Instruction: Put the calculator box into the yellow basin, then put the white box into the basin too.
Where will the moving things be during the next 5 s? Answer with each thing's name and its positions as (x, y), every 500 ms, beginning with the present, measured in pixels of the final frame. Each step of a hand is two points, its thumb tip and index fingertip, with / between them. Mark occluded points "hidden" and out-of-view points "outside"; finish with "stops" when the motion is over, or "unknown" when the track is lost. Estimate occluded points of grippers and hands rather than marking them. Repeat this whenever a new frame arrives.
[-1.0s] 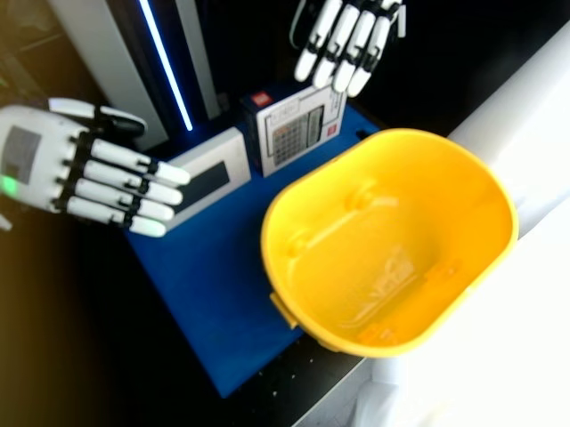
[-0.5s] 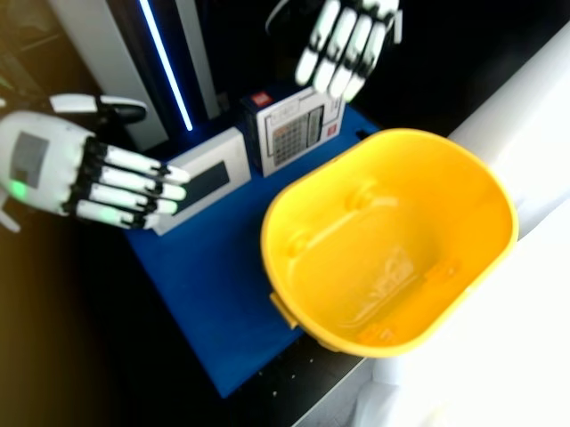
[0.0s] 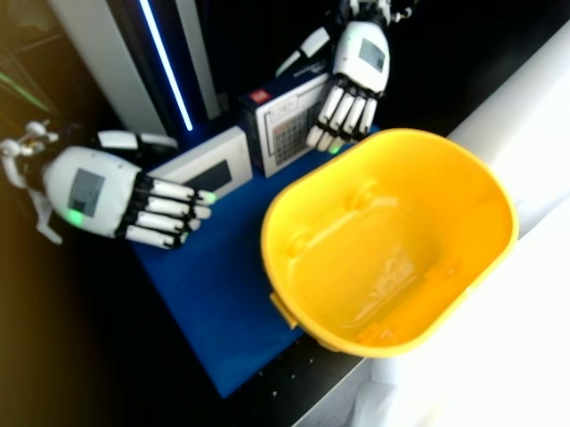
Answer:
calculator box: (294, 120) (303, 105) (322, 65) (362, 28) (393, 54) (415, 172) (413, 201) (403, 224) (391, 245) (381, 262) (382, 262)
white box with dark rectangle: (197, 179) (185, 171) (168, 153) (151, 157) (134, 168) (132, 172) (138, 163) (135, 140) (130, 113) (124, 93) (107, 97)
left robot hand: (176, 144)/(215, 198) (147, 166)/(187, 192) (123, 155)/(170, 180) (101, 151)/(152, 181) (80, 155)/(138, 185) (77, 155)/(138, 182) (80, 147)/(140, 178) (73, 124)/(134, 152) (65, 97)/(126, 122) (54, 76)/(117, 97) (34, 76)/(98, 99)
right robot hand: (277, 74)/(310, 145) (311, 59)/(312, 111) (328, 32)/(326, 77) outside (414, 0)/(435, 36) (427, 89)/(451, 157) (425, 130)/(468, 216) (437, 115)/(487, 158) (453, 86)/(506, 70) (471, 66)/(528, 0) (491, 84)/(558, 2)

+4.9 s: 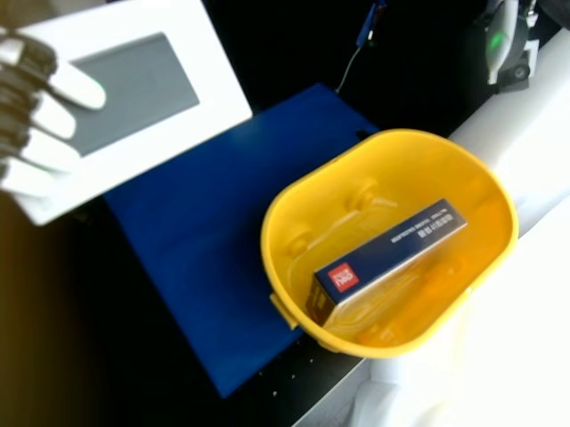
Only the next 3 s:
calculator box: (381, 262) (383, 263) (383, 263) (383, 263) (385, 265) (395, 275) (401, 280)
white box with dark rectangle: (113, 97) (85, 96) (265, 138) (334, 128) (384, 135) (360, 211) (346, 256)
left robot hand: (40, 76)/(104, 99) (9, 76)/(72, 100) (183, 120)/(264, 149) (272, 110)/(350, 128) (358, 97)/(435, 100) (432, 73)/(520, 49) (476, 58)/(568, 18)
right robot hand: (493, 82)/(557, 0) (487, 91)/(566, 9) (518, 85)/(568, 9) (510, 81)/(568, 9) (506, 78)/(568, 9) (518, 75)/(568, 9) (525, 73)/(568, 9)

